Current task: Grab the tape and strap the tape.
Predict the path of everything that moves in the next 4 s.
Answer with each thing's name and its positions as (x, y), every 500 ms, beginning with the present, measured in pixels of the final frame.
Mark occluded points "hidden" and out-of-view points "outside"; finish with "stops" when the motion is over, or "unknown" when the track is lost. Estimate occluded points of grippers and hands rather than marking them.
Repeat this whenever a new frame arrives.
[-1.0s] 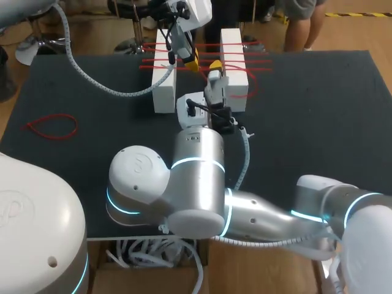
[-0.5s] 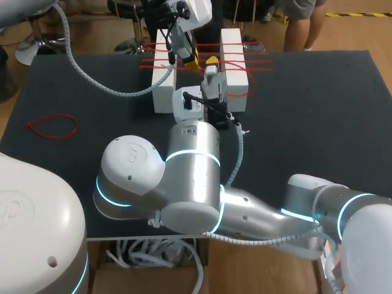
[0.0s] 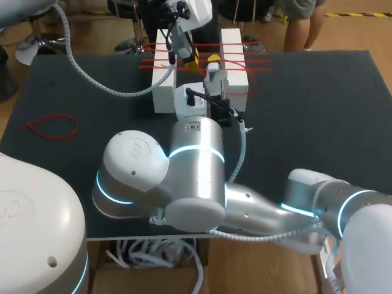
red looped zip tie: (225, 77) (225, 77) (225, 77) (224, 77) (224, 75) (225, 72) (202, 81) (141, 92) (73, 103)
robot's left gripper: (196, 64) (196, 64) (196, 64) (196, 64) (196, 64) (196, 64) (180, 70) (111, 89) (44, 90)
robot's right gripper: (215, 60) (215, 60) (213, 61) (207, 62) (206, 63) (212, 68) (224, 74) stops

